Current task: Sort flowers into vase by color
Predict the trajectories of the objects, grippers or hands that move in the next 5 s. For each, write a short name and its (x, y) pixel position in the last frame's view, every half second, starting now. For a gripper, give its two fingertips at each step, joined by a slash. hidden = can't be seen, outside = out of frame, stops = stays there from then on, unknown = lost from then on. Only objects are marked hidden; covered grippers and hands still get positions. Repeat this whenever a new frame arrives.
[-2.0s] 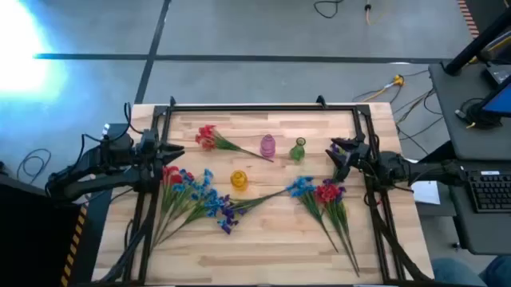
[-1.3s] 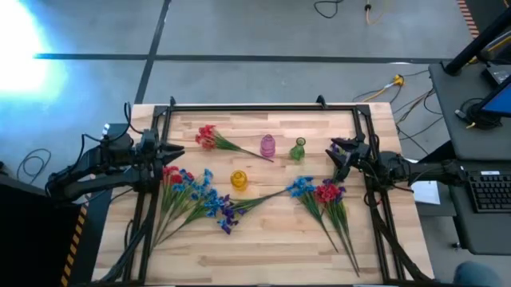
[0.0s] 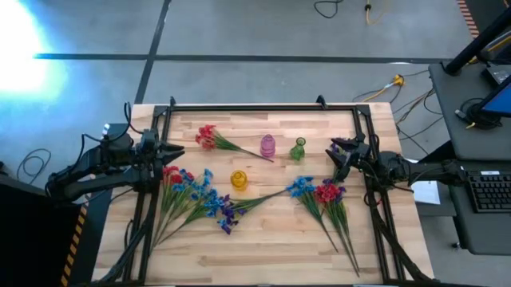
robot's left gripper: (185, 149)/(185, 152) (185, 149)/(185, 152) (185, 149)/(185, 152) (186, 144)/(186, 147) (192, 153)/(190, 156) (195, 164)/(193, 168) (197, 182)/(194, 186) (195, 185)/(192, 189) (198, 184)/(195, 188) stops
robot's right gripper: (323, 152)/(328, 142) (323, 152)/(328, 142) (323, 152)/(328, 142) (323, 151)/(327, 143) (328, 144)/(332, 136) (326, 139)/(331, 132) (323, 141)/(329, 132) (316, 151)/(320, 142) (304, 160)/(307, 151) (287, 177)/(288, 164) (272, 186)/(273, 168)

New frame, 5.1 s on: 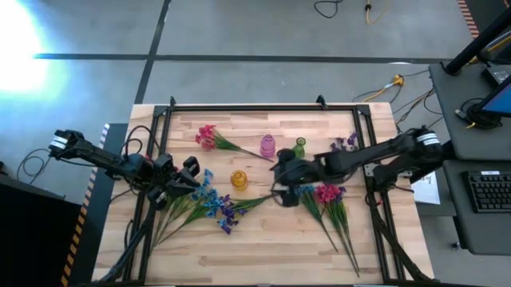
purple flower bunch: (240, 210) (240, 210) (240, 210) (239, 206) (238, 201) (237, 197) (236, 194) (244, 181) (245, 164) (252, 154) (252, 153)
robot's left gripper: (200, 187)/(197, 191) (201, 187)/(197, 191) (201, 187)/(198, 191) (202, 187)/(199, 191) (204, 183)/(201, 187) (203, 183)/(200, 186) (199, 180)/(196, 184) (192, 177)/(188, 180) (198, 181)/(195, 184) stops
robot's right gripper: (269, 191)/(269, 172) (261, 206)/(259, 189) (258, 209)/(256, 194) (256, 202)/(256, 195) (256, 196)/(256, 194) (256, 194)/(256, 194) (256, 193)/(256, 192) (257, 183)/(257, 182) (259, 165)/(259, 165) (261, 159)/(261, 159) (261, 159)/(261, 159)

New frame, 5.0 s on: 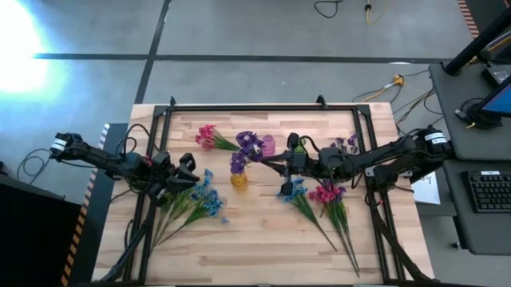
purple flower bunch: (252, 153) (256, 148) (260, 145) (258, 143) (252, 142) (250, 139) (242, 142) (233, 146) (223, 150) (220, 155) (219, 160)
robot's right gripper: (261, 159)/(261, 159) (262, 156)/(263, 156) (259, 156)/(259, 155) (257, 155)/(257, 154) (248, 155)/(249, 155) (246, 153)/(246, 153) (233, 156)/(233, 156) (231, 157)/(231, 156) (228, 160)/(228, 159) (226, 163)/(227, 159) (224, 170)/(226, 162)

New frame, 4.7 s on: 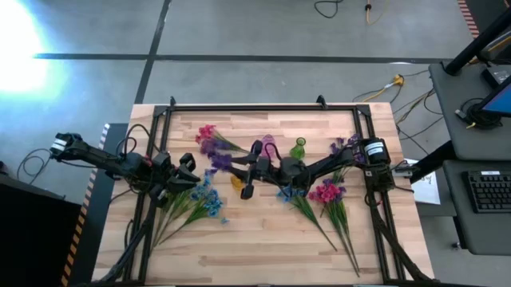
blue flower bunch: (200, 210) (200, 210) (200, 210) (200, 210) (200, 210) (200, 210) (200, 210) (200, 210) (205, 224) (231, 253) (254, 250)
robot's left gripper: (200, 182)/(197, 186) (198, 192)/(194, 195) (196, 206)/(196, 208) (179, 221)/(179, 223) (167, 234)/(168, 237) (178, 230)/(180, 234) (183, 225)/(185, 228) (184, 224)/(186, 226) (188, 237)/(188, 237) (207, 268)/(207, 268) (243, 252)/(243, 252)
robot's right gripper: (225, 165)/(227, 160) (225, 172)/(228, 162) (238, 170)/(240, 158) (252, 170)/(254, 158) (265, 170)/(266, 158) (271, 175)/(272, 163) (272, 177)/(273, 164) (272, 177)/(273, 165) (273, 181)/(274, 169) (283, 192)/(283, 180) (275, 218)/(273, 204)

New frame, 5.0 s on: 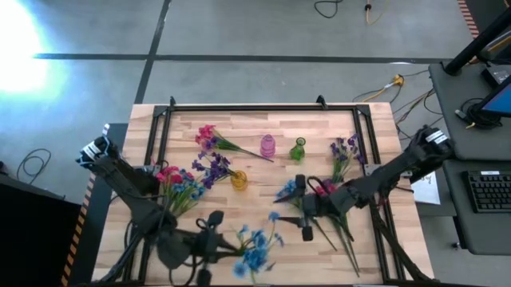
blue flower bunch: (254, 250) (263, 234) (272, 217) (274, 186) (275, 151) (275, 115) (275, 109) (275, 110) (275, 111) (275, 112) (274, 121)
robot's left gripper: (243, 252)/(243, 252) (259, 229)/(259, 229) (259, 220)/(259, 220) (259, 219)/(259, 219) (252, 220)/(253, 227) (220, 235)/(220, 242) (204, 232)/(205, 238) (203, 231)/(204, 237) (201, 232)/(203, 237) (201, 228)/(203, 233) (200, 225)/(201, 230)
robot's right gripper: (275, 218)/(273, 204) (266, 231)/(263, 216) (256, 232)/(253, 213) (253, 221)/(253, 217) (257, 212)/(257, 210) (269, 126)/(269, 124) (262, 117)/(262, 116) (266, 119)/(266, 118) (267, 119)/(268, 118) (267, 119)/(268, 117) (268, 126)/(270, 121)

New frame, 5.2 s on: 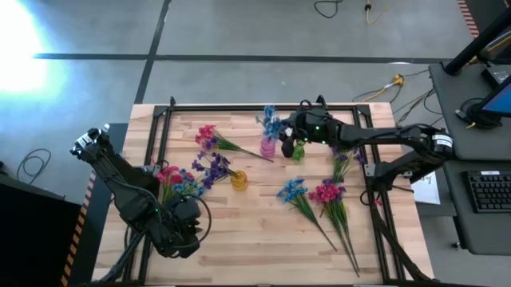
robot's left gripper: (200, 225)/(201, 230) (197, 221)/(199, 225) (198, 222)/(200, 227) (198, 220)/(200, 225) (198, 220)/(200, 225) (198, 220)/(200, 225) (200, 223)/(202, 227) (197, 233)/(199, 239) (193, 241)/(194, 247) stops
robot's right gripper: (270, 131)/(274, 122) (288, 140)/(293, 129) (296, 135)/(301, 123) (296, 112)/(303, 101) (297, 99)/(306, 90) (327, 142)/(334, 135) (334, 184)/(341, 178) (331, 212)/(340, 202) (328, 223)/(339, 214) (326, 222)/(335, 214) (329, 217)/(331, 215)

